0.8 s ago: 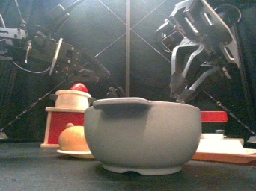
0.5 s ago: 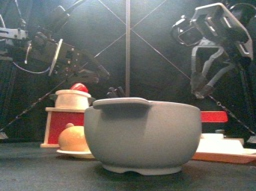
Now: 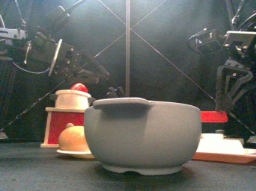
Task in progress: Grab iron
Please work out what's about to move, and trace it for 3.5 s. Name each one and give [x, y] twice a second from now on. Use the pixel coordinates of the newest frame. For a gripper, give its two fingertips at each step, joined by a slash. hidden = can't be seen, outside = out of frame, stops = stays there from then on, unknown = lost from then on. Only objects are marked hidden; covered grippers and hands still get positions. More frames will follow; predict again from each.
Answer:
white toy iron with red handle: [209, 136] [209, 136] [209, 136] [209, 136] [209, 136] [205, 135] [201, 129] [198, 122]
right gripper: [225, 112]/[218, 110] [222, 114]/[217, 111] [219, 115]/[216, 112] [220, 119]/[217, 115] [222, 123]/[218, 119] [218, 123]/[215, 119] [215, 117]/[213, 114] [213, 109]/[210, 106]

